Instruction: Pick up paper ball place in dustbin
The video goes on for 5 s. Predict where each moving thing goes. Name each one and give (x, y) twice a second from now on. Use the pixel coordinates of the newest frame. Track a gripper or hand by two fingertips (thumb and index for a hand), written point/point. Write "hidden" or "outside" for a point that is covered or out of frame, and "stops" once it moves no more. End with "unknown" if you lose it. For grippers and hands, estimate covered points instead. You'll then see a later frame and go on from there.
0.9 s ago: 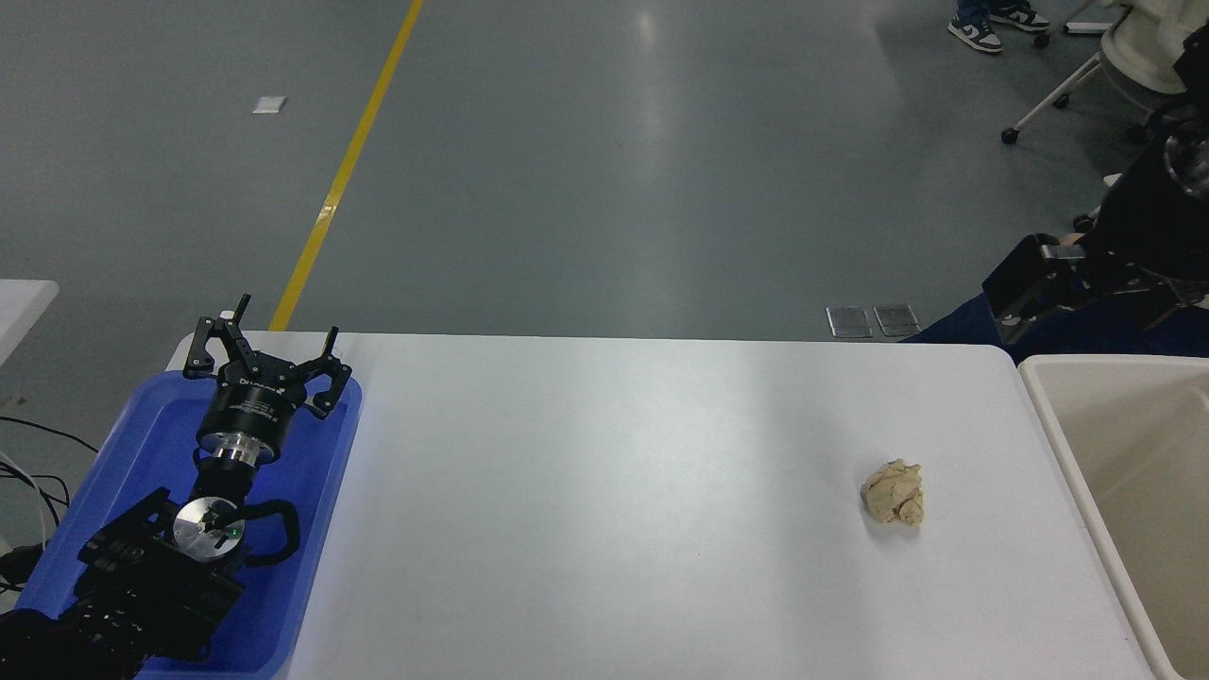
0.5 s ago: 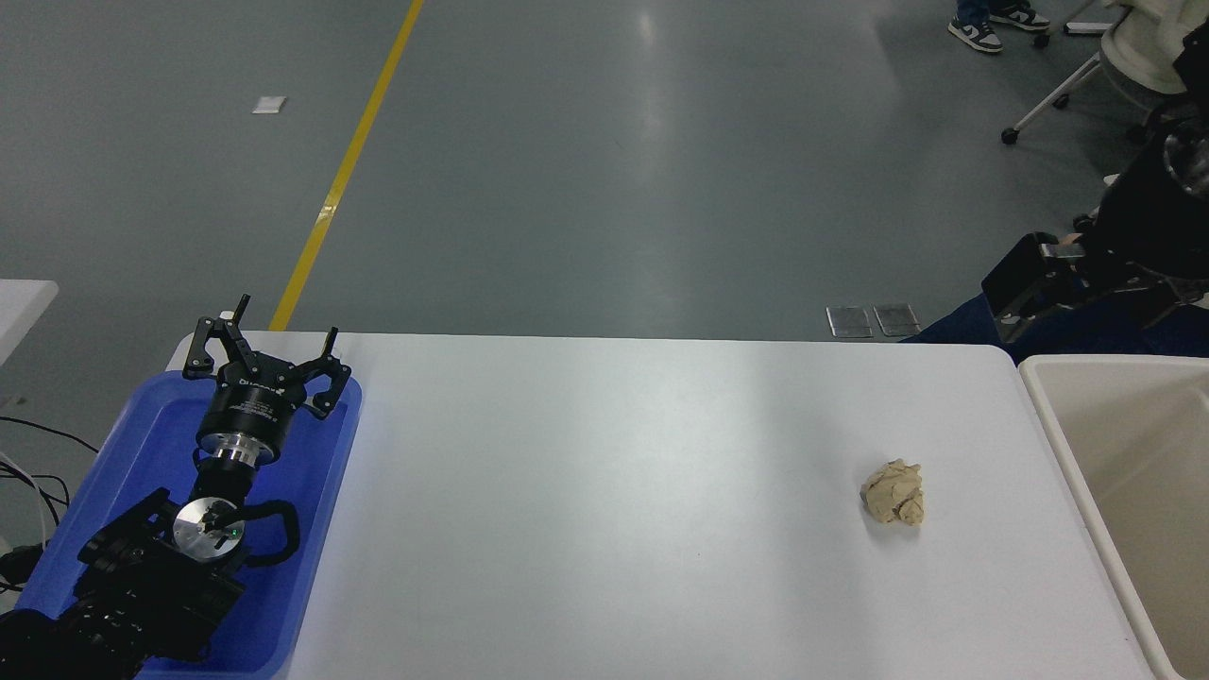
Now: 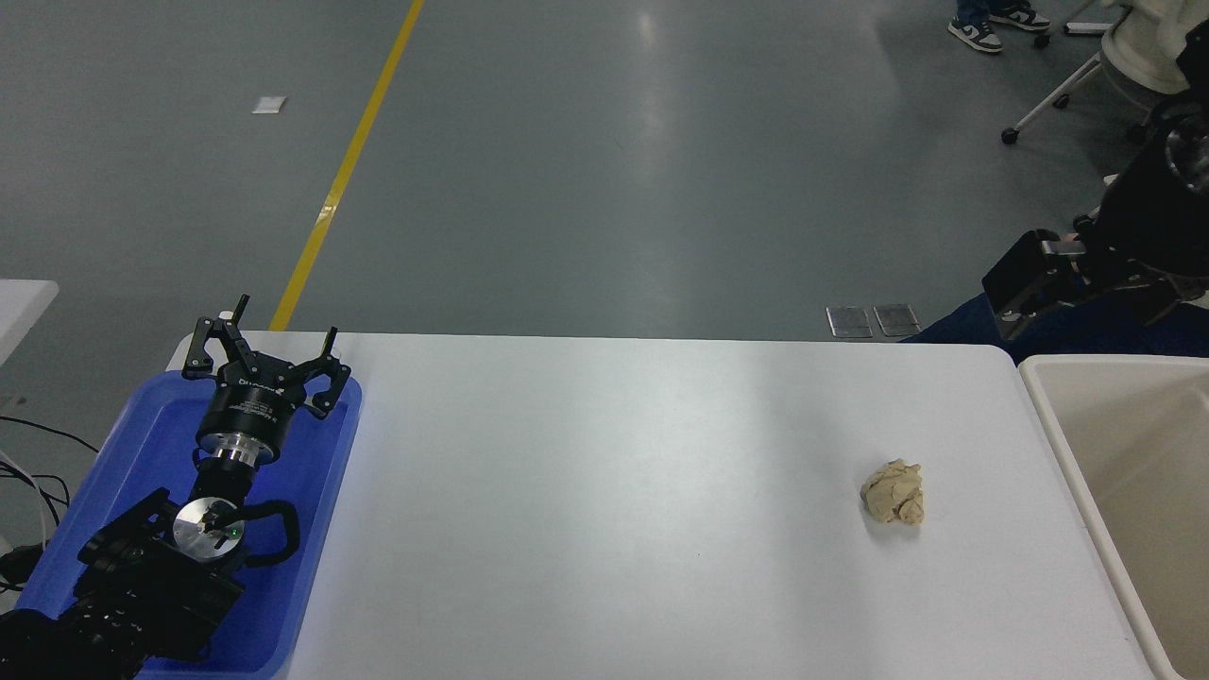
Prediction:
crumpled brown paper ball: (894, 493) (894, 493) (894, 493) (894, 493) (894, 493) (894, 493) (894, 493) (901, 493) (914, 510) (931, 504) (976, 398)
robot's right gripper: (1011, 330)/(1137, 318) (1011, 332)/(1137, 321) (1006, 339)/(1130, 329) (947, 358)/(1051, 351) (878, 418)/(959, 414) (873, 462)/(949, 460) (873, 485)/(937, 486) (908, 498)/(908, 498) (922, 509)/(922, 509) (938, 507)/(938, 507) (979, 388)/(979, 388)

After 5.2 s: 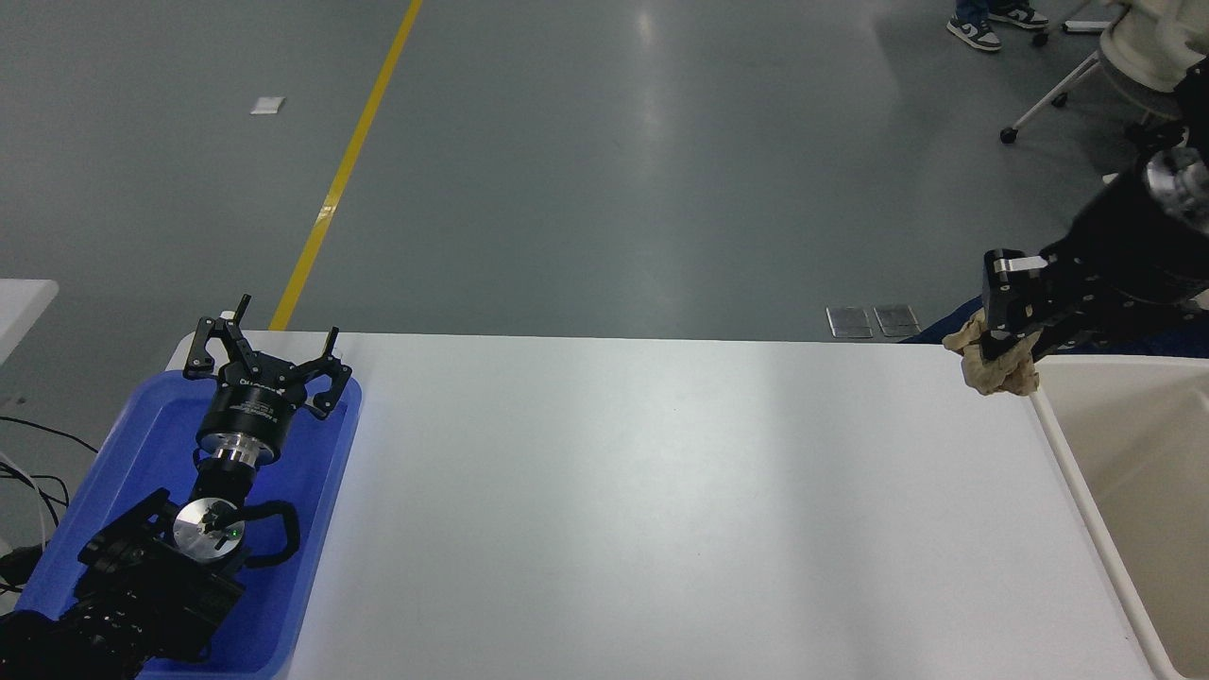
crumpled brown paper ball: (995, 353) (1024, 321) (1113, 348) hidden hidden hidden hidden hidden hidden hidden hidden
person's left-side hand: outside outside (1058, 246)/(1033, 261) (1058, 246)/(1033, 261) (1058, 246)/(1033, 261) (1058, 246)/(1033, 261) (1058, 246)/(1033, 261) (1059, 246)/(1035, 261) (1087, 268)/(1067, 281) (1161, 344)/(1147, 356) (1093, 349)/(1068, 359)
person's right-side hand: outside outside outside outside outside outside outside outside outside (1187, 331)/(1171, 349) (1194, 497)/(1188, 510)
robot's right gripper: (1004, 356)/(1004, 356) (1040, 320)/(1040, 320) (1205, 388)/(1205, 388) outside outside outside outside outside outside outside (1097, 323)/(1089, 395)

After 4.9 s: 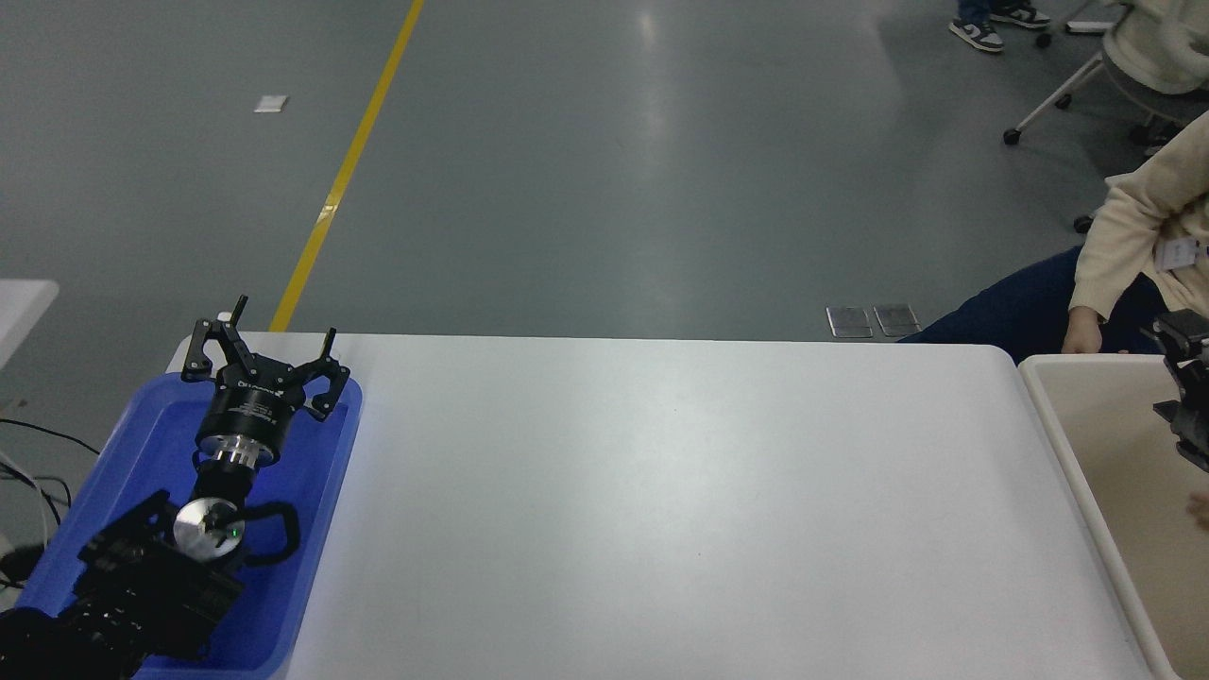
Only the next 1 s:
person's left-side hand: (1098, 349)/(1071, 359) (1079, 349)/(1058, 359) (1068, 349)/(1045, 359)
robot's right gripper: (1137, 329)/(1143, 403) (998, 308)/(956, 369) (976, 297)/(918, 349)

